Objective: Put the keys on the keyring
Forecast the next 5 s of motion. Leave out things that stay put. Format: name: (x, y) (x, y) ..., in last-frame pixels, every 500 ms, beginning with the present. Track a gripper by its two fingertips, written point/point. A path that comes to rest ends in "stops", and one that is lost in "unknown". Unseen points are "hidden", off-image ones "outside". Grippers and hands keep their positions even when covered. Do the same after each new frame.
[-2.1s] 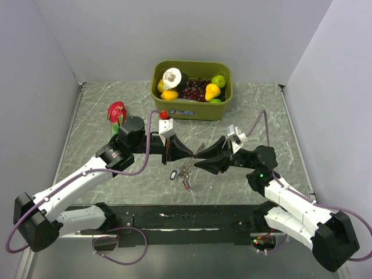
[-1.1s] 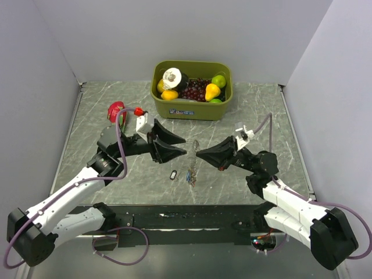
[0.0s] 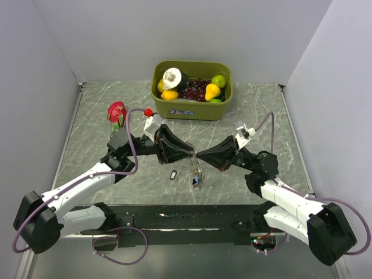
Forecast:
large metal keyring with keys: (195, 164) (196, 164) (195, 163) (195, 162) (191, 162) (175, 158) (163, 156) (151, 154) (148, 149) (148, 151) (147, 152)
robot's left gripper: (193, 149)/(193, 154) (192, 149)/(192, 153) (196, 152)/(196, 156) (197, 152)/(197, 152) (191, 150)/(191, 150) (168, 146)/(168, 146) (161, 148)/(161, 148) (147, 140)/(147, 140) (143, 138)/(143, 138) (144, 138)/(144, 138) (140, 138)/(140, 138)
robot's right gripper: (197, 153)/(197, 153) (198, 153)/(198, 153) (197, 153)/(197, 153) (198, 153)/(198, 153) (203, 161)/(205, 140) (194, 150)/(204, 140) (187, 160)/(196, 152) (171, 172)/(182, 163) (170, 180)/(178, 173) (170, 177)/(170, 177) (166, 179)/(170, 174)

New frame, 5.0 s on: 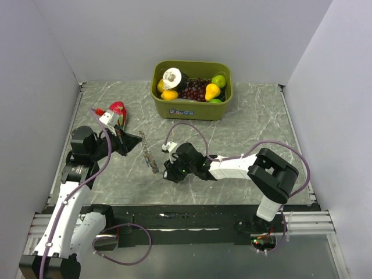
large metal keyring with keys: (148, 152) (145, 151) (141, 148) (146, 152) (159, 165) (165, 168) (165, 166) stops
key with black tag: hidden hidden (161, 179) (173, 174) (175, 167) (174, 163) (168, 163) (165, 163) (163, 161) (164, 162) (167, 163)
robot's left gripper: (141, 138)/(141, 138) (136, 135)/(136, 135) (135, 135)/(135, 135) (138, 137)/(138, 137) (155, 150)/(155, 150) (162, 158)/(162, 158) stops
robot's right gripper: (167, 179)/(170, 174) (163, 180)/(167, 175) (165, 177)/(165, 177) (174, 168)/(174, 168) (183, 153)/(183, 153) (173, 158)/(173, 158) (166, 159)/(166, 159) (162, 160)/(162, 160) (162, 155)/(162, 155) (162, 155)/(162, 155) (165, 157)/(165, 157)

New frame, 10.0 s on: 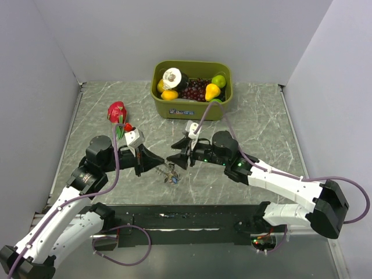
large metal keyring with keys: (167, 172) (167, 170) (169, 170) (170, 171) (170, 168) (172, 170) (174, 172) (177, 174) (180, 173) (177, 171) (178, 169)
key with black tag: (171, 165) (173, 165) (173, 166) (174, 167) (174, 166) (175, 166) (177, 168) (179, 169) (181, 168) (180, 166) (181, 163)
robot's left gripper: (164, 160)/(164, 160) (165, 162)/(165, 162) (167, 161)/(167, 161) (168, 160)/(168, 160) (166, 158)/(166, 158) (166, 154)/(167, 159) (168, 148)/(170, 158) (175, 156)/(177, 164) (177, 161)/(177, 161) (177, 160)/(177, 160) (177, 157)/(177, 157)
robot's right gripper: (166, 158)/(171, 146) (178, 162)/(182, 141) (171, 169)/(170, 156) (169, 162)/(168, 161) (168, 159)/(168, 159) (170, 160)/(170, 160) (173, 162)/(173, 162) (175, 163)/(175, 163) (176, 162)/(176, 162) (179, 165)/(180, 153) (182, 165)/(183, 147)

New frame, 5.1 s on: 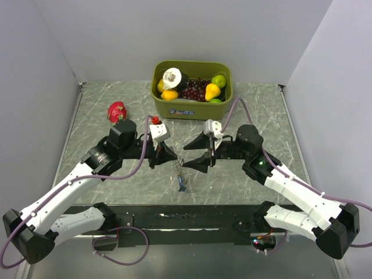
large metal keyring with keys: (180, 169) (180, 163) (176, 163) (176, 164) (177, 164) (183, 166) (179, 169) (177, 169) (181, 171) (186, 173) (187, 175)
key with black tag: (182, 163) (183, 163) (181, 160) (181, 160) (183, 160) (185, 164) (184, 167) (182, 166) (185, 167) (187, 169) (188, 169)
robot's left gripper: (177, 157)/(177, 157) (178, 155)/(178, 155) (178, 152)/(178, 152) (179, 152)/(179, 152) (179, 153)/(179, 153) (180, 156)/(180, 156) (181, 158)/(181, 158) (179, 155)/(179, 160) (179, 145)/(182, 158) (182, 152)/(183, 162) (186, 159)/(186, 159)
robot's right gripper: (182, 164)/(183, 148) (180, 160)/(180, 153) (180, 161)/(180, 157) (179, 161)/(179, 161) (179, 164)/(179, 160) (185, 167)/(185, 150) (181, 160)/(181, 157) (180, 157)/(180, 157) (183, 160)/(183, 160) stops

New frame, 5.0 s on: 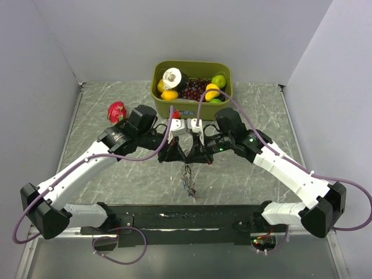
large metal keyring with keys: (187, 175) (184, 168) (185, 171) (186, 172) (185, 166) (185, 163) (182, 164) (184, 161) (185, 162) (181, 165) (181, 166)
key with black tag: (188, 169) (188, 167) (187, 167) (189, 167) (189, 166) (188, 164) (186, 161) (186, 163) stops
robot's left gripper: (186, 159)/(186, 159) (187, 159)/(187, 159) (186, 155)/(187, 158) (186, 157)/(186, 159) (186, 157)/(186, 157) (182, 154)/(182, 154) stops
robot's right gripper: (185, 162)/(185, 162) (186, 161)/(186, 161) (185, 160)/(185, 160) (186, 161)/(186, 161) (186, 163)/(186, 158) (187, 162)/(187, 149) (186, 157)/(187, 152) (190, 160)/(191, 148) (185, 154)/(185, 147) (183, 152)/(183, 152) (182, 153)/(182, 153)

